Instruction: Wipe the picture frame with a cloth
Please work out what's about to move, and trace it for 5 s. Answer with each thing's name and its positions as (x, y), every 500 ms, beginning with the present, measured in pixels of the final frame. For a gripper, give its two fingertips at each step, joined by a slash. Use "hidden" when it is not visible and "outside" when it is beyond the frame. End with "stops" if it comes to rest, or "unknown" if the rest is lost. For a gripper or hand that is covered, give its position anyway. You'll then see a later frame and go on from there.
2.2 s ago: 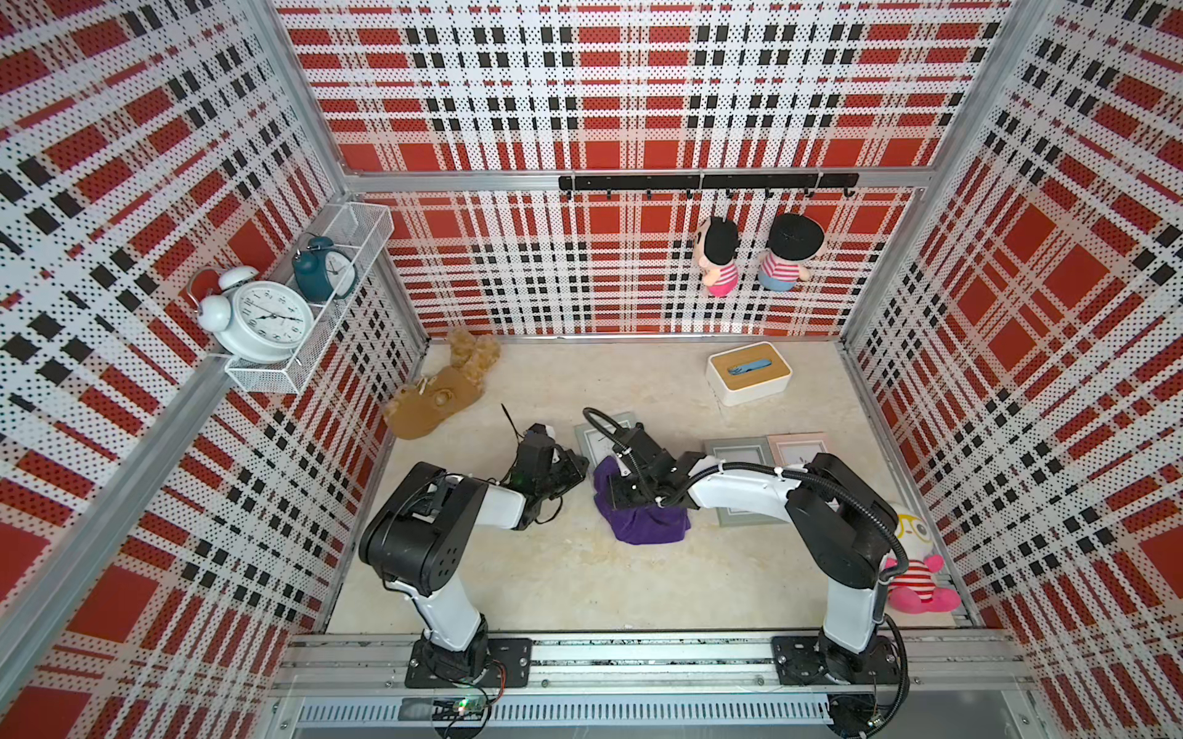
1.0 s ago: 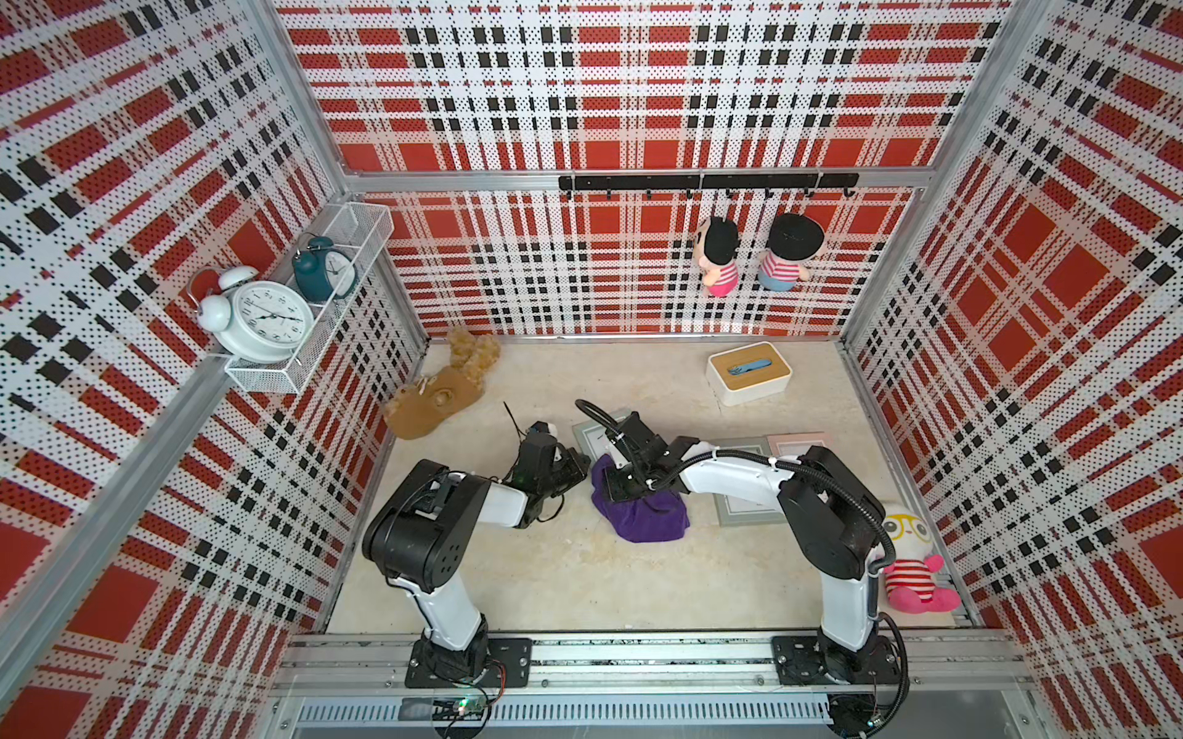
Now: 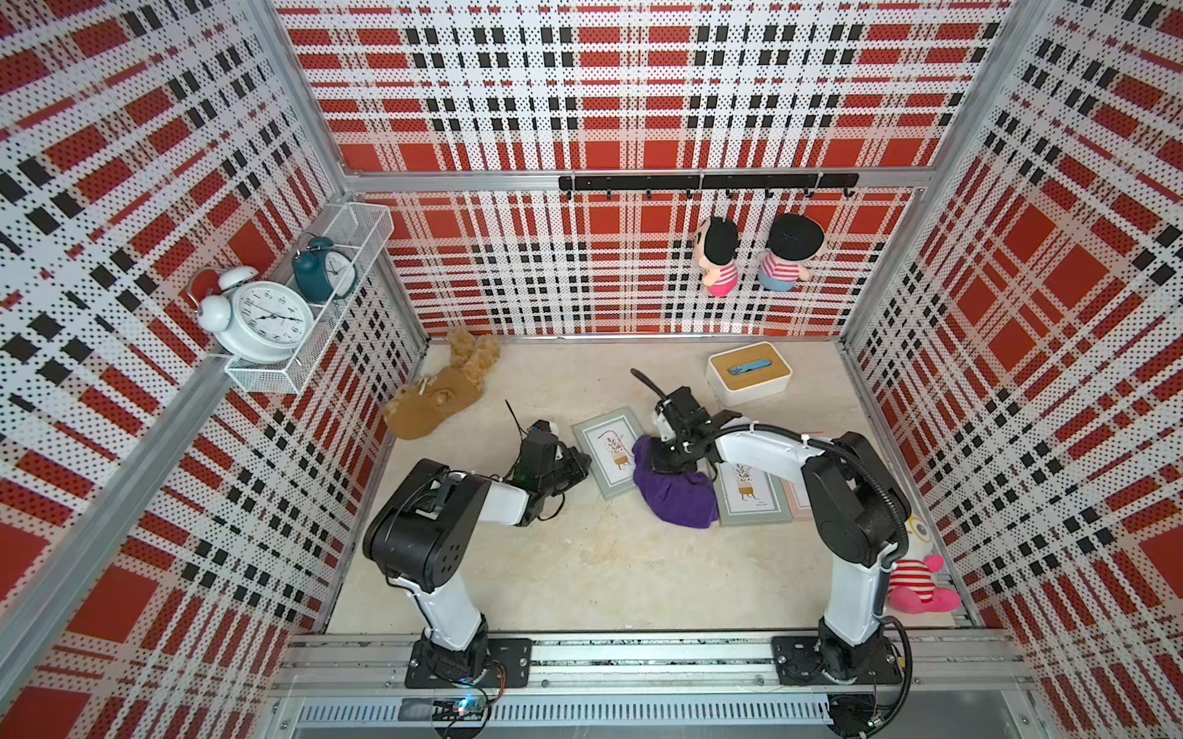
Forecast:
purple cloth: (675, 486) (660, 465) (677, 463) (680, 474) (677, 506) (654, 428) (625, 432) (629, 439) (618, 433) stops
grey-green picture frame: (616, 453) (616, 453) (616, 451) (614, 455) (609, 476) stops
robot's right gripper: (648, 466)/(652, 466) (638, 437)/(642, 437) (661, 427)/(666, 427) (664, 431)/(669, 431) (651, 484)/(655, 482) (637, 399)/(642, 398) (588, 435)/(592, 434) (595, 440)/(598, 438) (586, 430)/(590, 429) (622, 427)/(626, 427) (603, 429)/(607, 429)

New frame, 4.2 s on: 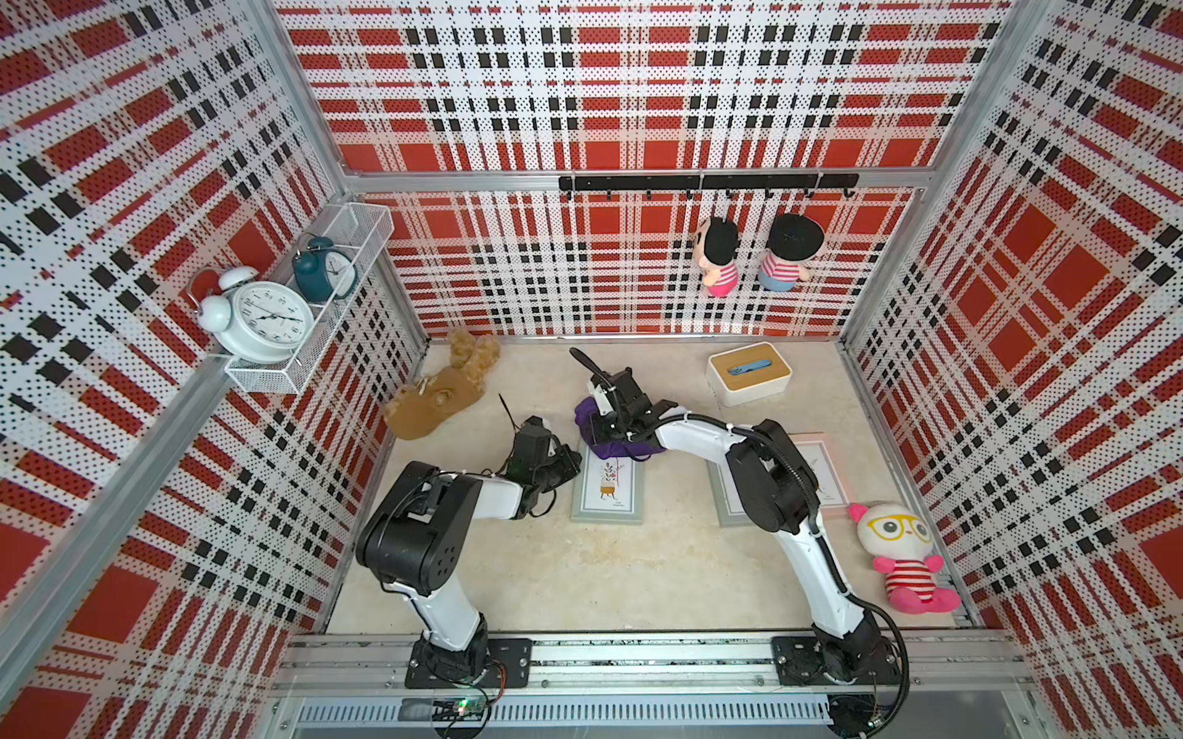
purple cloth: (614, 430) (612, 429) (611, 428) (610, 427) (609, 427) (608, 427) (654, 426) (639, 407) (615, 397) (601, 392) (599, 397)
robot's left gripper: (576, 463)/(580, 460) (576, 462)/(580, 460) (576, 462)/(580, 460) (576, 462)/(580, 460) (576, 462)/(580, 460) (577, 462)/(581, 460) (584, 463)/(589, 459) (568, 441)/(590, 423) (572, 407)/(581, 378) (600, 395)/(606, 367) (601, 395)/(605, 379)
robot's right gripper: (588, 430)/(592, 429) (589, 428)/(593, 428) (618, 427)/(622, 427) (606, 429)/(609, 429) (582, 432)/(586, 432) (610, 429)/(614, 429) (615, 426)/(619, 426) (629, 385)/(632, 387) (610, 354)/(611, 358) (596, 365)/(596, 369) (594, 370)/(594, 376)

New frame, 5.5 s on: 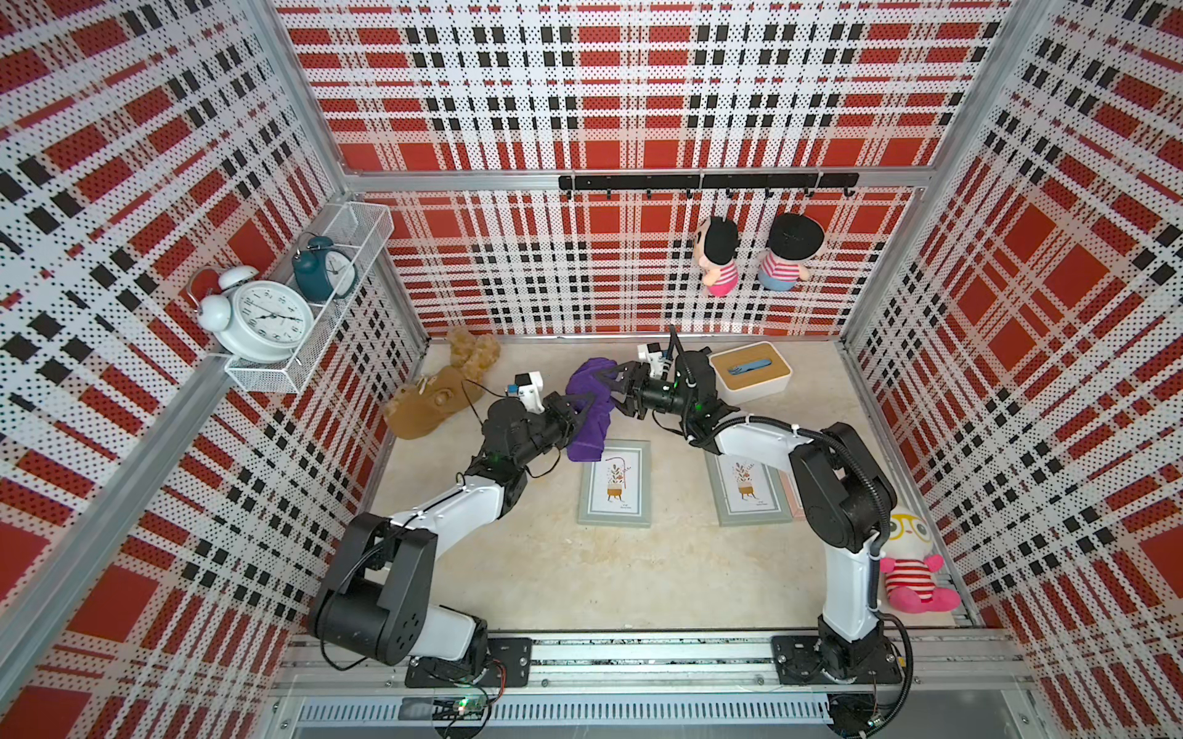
purple cloth: (590, 406) (554, 443) (533, 475) (552, 476) (562, 467) (573, 460) (577, 474) (580, 445) (576, 456) (577, 432) (572, 442)
grey-green picture frame: (616, 482) (616, 482) (615, 482) (617, 471) (618, 463) (618, 462) (618, 462) (612, 460) stops
robot's left gripper: (591, 396)/(592, 395) (519, 421)/(521, 419) (541, 466)/(545, 465) (577, 462)/(580, 461) (587, 437)/(590, 436) (595, 441)/(598, 441) (598, 474)/(602, 474) (597, 440)/(600, 439) (589, 470)/(593, 469) (590, 416)/(593, 416) (575, 473)/(578, 472)
robot's right gripper: (597, 372)/(600, 387) (644, 404)/(664, 417) (642, 461)/(654, 464) (640, 448)/(647, 449) stops

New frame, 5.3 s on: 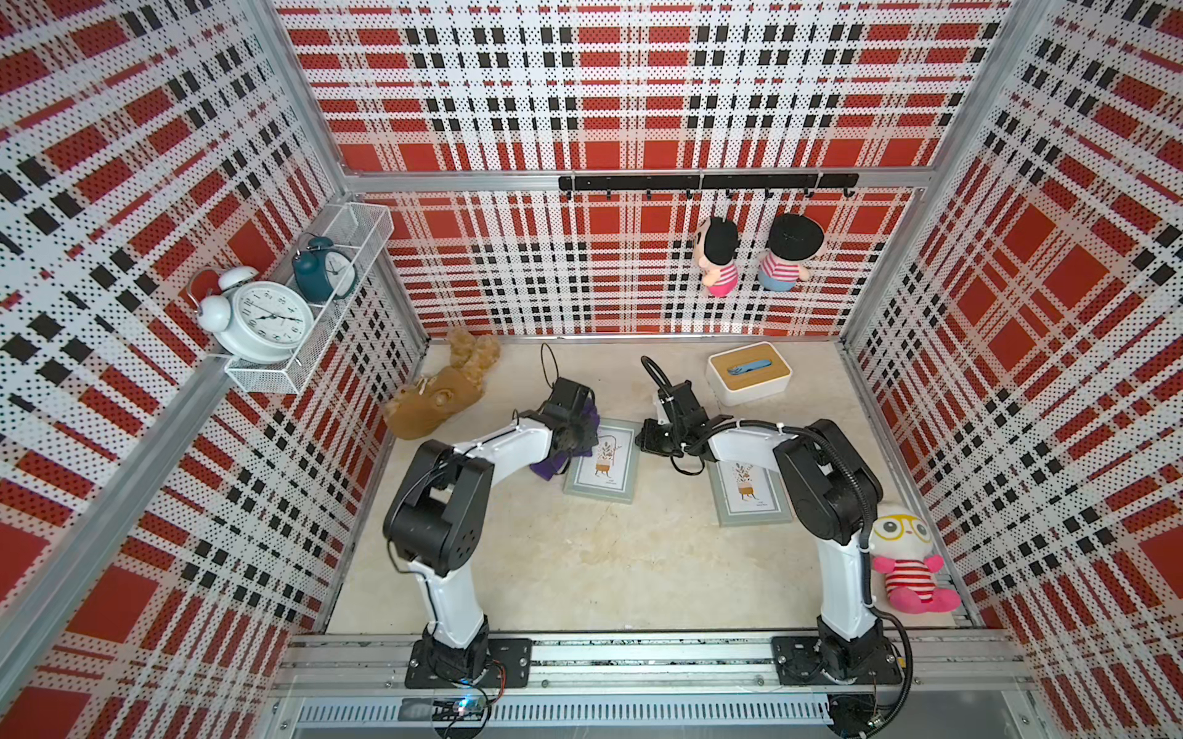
purple cloth: (566, 445) (573, 418) (558, 479) (572, 466) (570, 446) (592, 440) (621, 439) (636, 447) (635, 434) stops
grey-green picture frame: (604, 460) (616, 466) (630, 475) (632, 472) (628, 470) (627, 468) (627, 466) (627, 466) (624, 459) stops
robot's left gripper: (581, 437)/(584, 436) (583, 426)/(586, 425) (569, 486)/(572, 485) (587, 472)/(589, 470) (575, 448)/(578, 446) (617, 438)/(620, 437) (632, 461)/(635, 461) (636, 452)/(639, 451) (634, 454)/(637, 454) (633, 449)/(636, 448) (633, 422)/(636, 422)
robot's right gripper: (640, 441)/(645, 442) (640, 441)/(646, 442) (641, 440)/(647, 441) (648, 462)/(662, 466) (652, 463)/(665, 467) (654, 459)/(662, 461) (655, 458)/(661, 460) (656, 455)/(660, 457) stops

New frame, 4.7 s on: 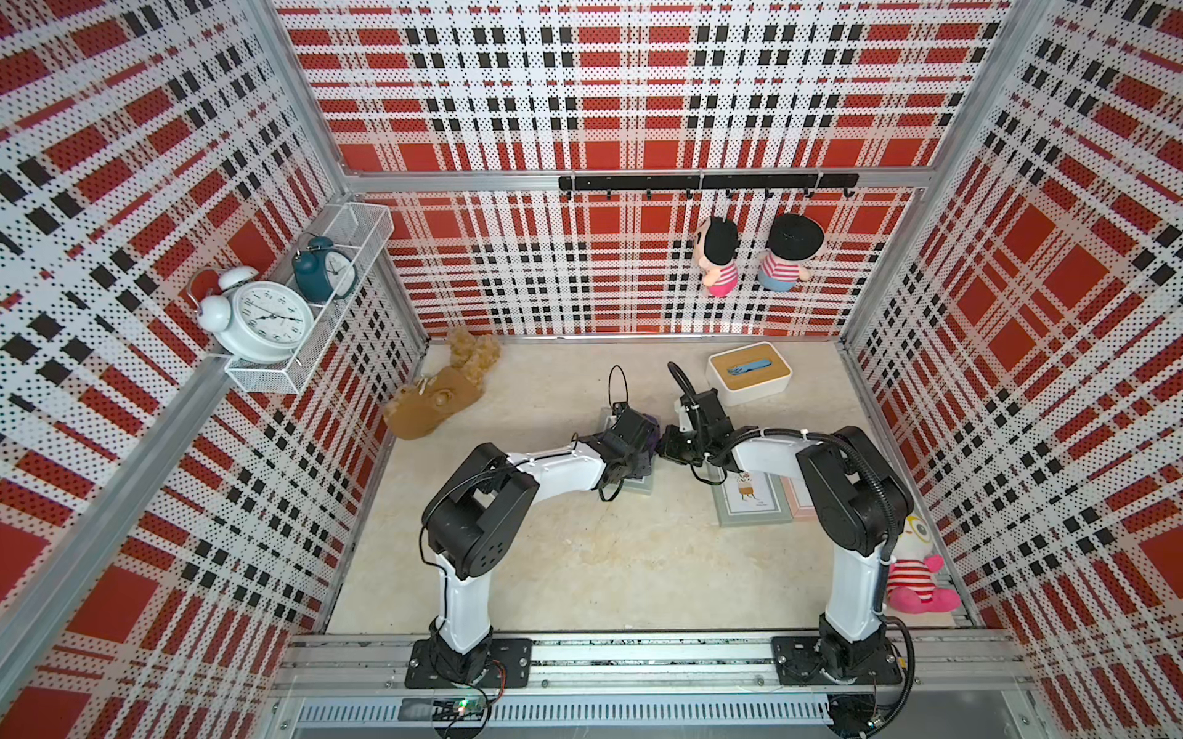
purple cloth: (636, 443) (637, 427) (638, 411) (623, 410) (630, 414) (597, 418) (610, 404) (624, 391) (644, 375) (683, 370) (640, 414)
robot's left gripper: (633, 459)/(636, 459) (627, 412)/(630, 411) (629, 416)/(632, 415) (617, 418)/(620, 417) (637, 427)/(640, 426) (604, 418)/(607, 417) (593, 397)/(596, 396) (629, 391)/(632, 390) (581, 421)/(610, 408) (568, 454)/(593, 441) (589, 452)/(603, 445)
robot's right gripper: (656, 450)/(659, 451) (657, 449)/(660, 449) (657, 448)/(660, 449) (657, 448)/(661, 449) (657, 447)/(660, 448) (656, 445)/(661, 447) (642, 390)/(660, 403) (635, 370)/(639, 385) (661, 359)/(663, 360) (658, 384)/(661, 383) (625, 419)/(628, 418)

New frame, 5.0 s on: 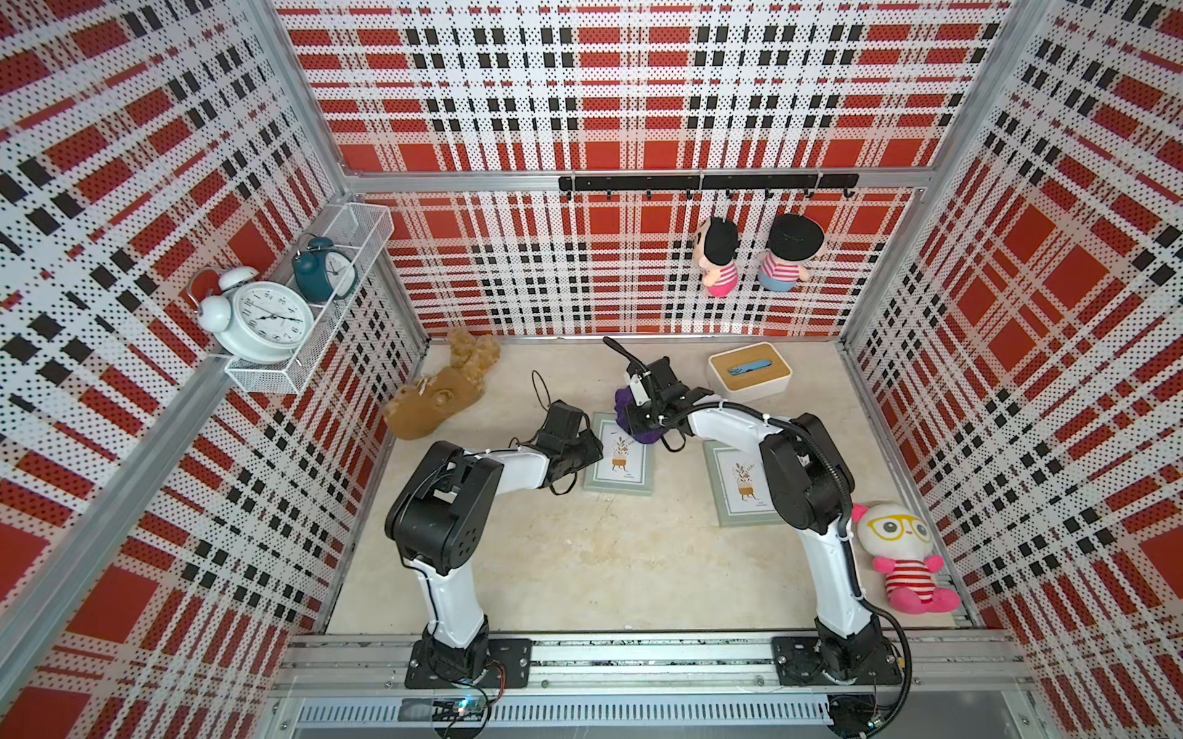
purple cloth: (640, 414) (640, 412) (641, 410) (642, 408) (653, 408) (677, 408) (669, 415) (650, 427) (645, 435) stops
robot's right gripper: (625, 419)/(628, 418) (609, 432)/(612, 430) (618, 429)/(622, 427) (624, 430)/(627, 428) (611, 431)/(614, 430) (649, 424)/(653, 423) (623, 435)/(626, 434) (622, 469)/(625, 467) (616, 450)/(619, 449) (633, 465)/(637, 464) (619, 479)/(623, 477)

